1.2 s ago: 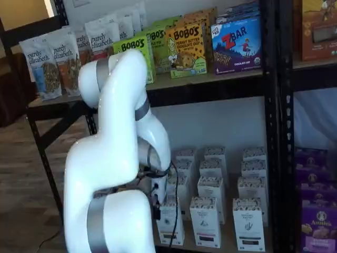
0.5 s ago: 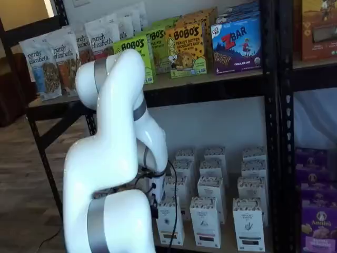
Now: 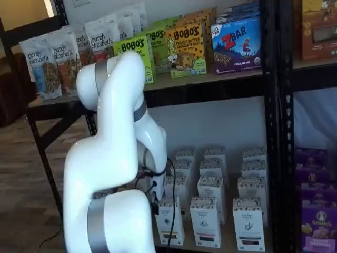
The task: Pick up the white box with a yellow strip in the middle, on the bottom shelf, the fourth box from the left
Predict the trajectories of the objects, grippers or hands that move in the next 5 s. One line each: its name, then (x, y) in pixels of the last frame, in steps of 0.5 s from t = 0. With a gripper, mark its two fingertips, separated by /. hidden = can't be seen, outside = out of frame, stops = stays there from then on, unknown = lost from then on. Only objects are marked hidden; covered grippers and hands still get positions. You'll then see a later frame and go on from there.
gripper: (156, 208)/(161, 191) (159, 206)/(164, 190) (162, 205)/(167, 189) (166, 206)/(170, 190) (167, 207)/(172, 191) (167, 209)/(172, 194) (167, 211)/(171, 195) (167, 212)/(172, 196) (168, 210)/(172, 197) stops

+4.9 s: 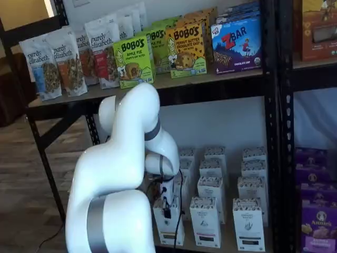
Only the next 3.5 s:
white box with yellow strip: (169, 221) (169, 221) (169, 221) (167, 223) (163, 227) (160, 229) (157, 229) (155, 227)
gripper: (168, 210)/(171, 199) (168, 210)/(171, 200) (168, 210)/(171, 201) (167, 212)/(169, 202) (161, 217)/(164, 207) (158, 219)/(162, 209) (156, 217)/(159, 207) (152, 211)/(156, 200)

